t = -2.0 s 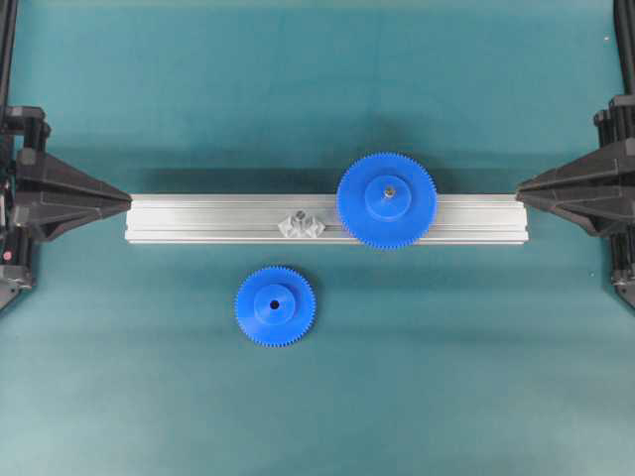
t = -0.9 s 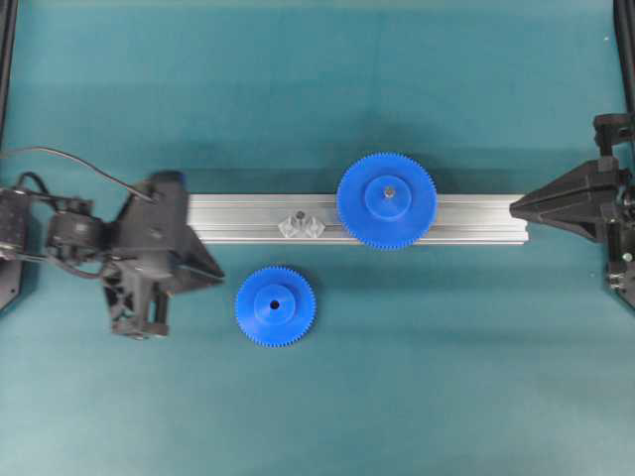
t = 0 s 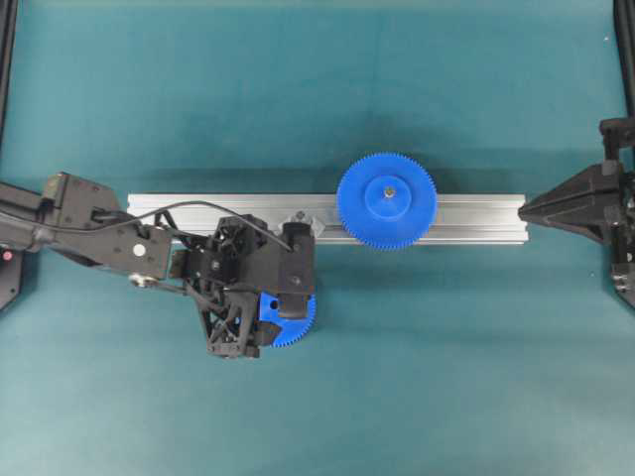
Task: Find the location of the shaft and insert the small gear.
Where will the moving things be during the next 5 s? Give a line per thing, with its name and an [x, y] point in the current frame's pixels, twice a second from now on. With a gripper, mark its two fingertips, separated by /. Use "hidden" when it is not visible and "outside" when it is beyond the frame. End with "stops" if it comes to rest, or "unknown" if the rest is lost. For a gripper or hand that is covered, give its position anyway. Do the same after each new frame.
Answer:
small blue gear: [275, 305] [275, 305] [275, 305] [275, 305] [275, 306] [279, 281] [289, 225] [301, 226] [309, 225] [309, 219] [306, 217]
left gripper: [279, 278]/[281, 330] [278, 281]/[279, 329] [277, 284]/[278, 328] [276, 288]/[277, 326] [275, 287]/[276, 326] [277, 260]/[276, 300] [287, 203]/[287, 243] [301, 204]/[300, 244] [309, 203]/[308, 243] [308, 196]/[308, 237] [306, 194]/[306, 235]
right gripper: [518, 209]/[518, 215] [520, 210]/[520, 216] [521, 211]/[521, 217] [523, 211]/[523, 217] [525, 211]/[525, 217] [527, 209]/[527, 215] [530, 209]/[530, 215] stops

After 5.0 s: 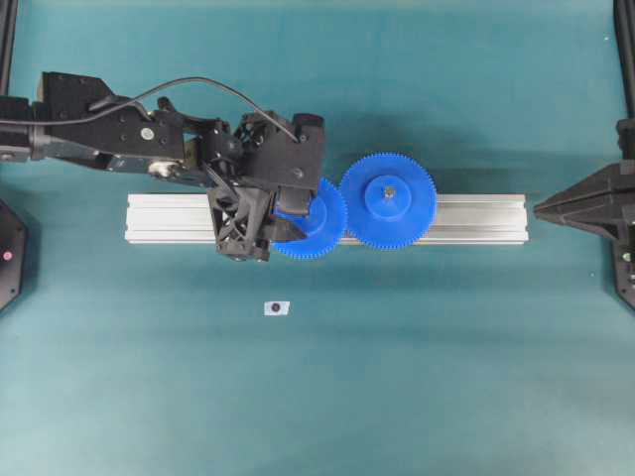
left gripper: [306, 194]/[306, 235] [302, 192]/[302, 233] [301, 190]/[300, 232] [301, 189]/[299, 232] [301, 184]/[299, 229] [302, 165]/[300, 209] [300, 147]/[298, 191] [302, 150]/[301, 194] [303, 178]/[303, 223] [302, 190]/[301, 234] [307, 187]/[308, 236]

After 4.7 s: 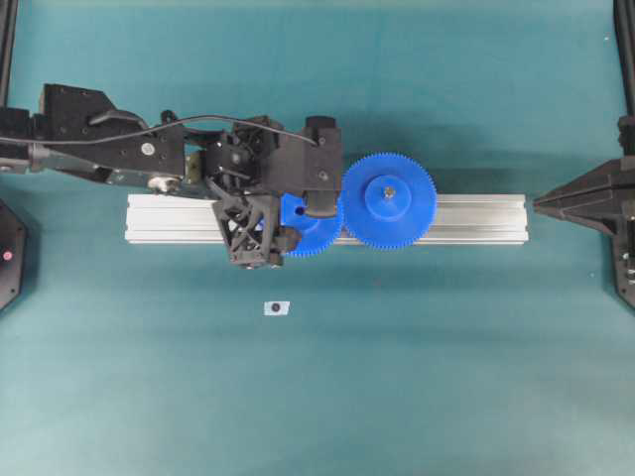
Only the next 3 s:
left gripper: [302, 192]/[301, 237] [310, 184]/[311, 236] [303, 182]/[305, 239] [259, 189]/[257, 249] [239, 187]/[237, 248] stops

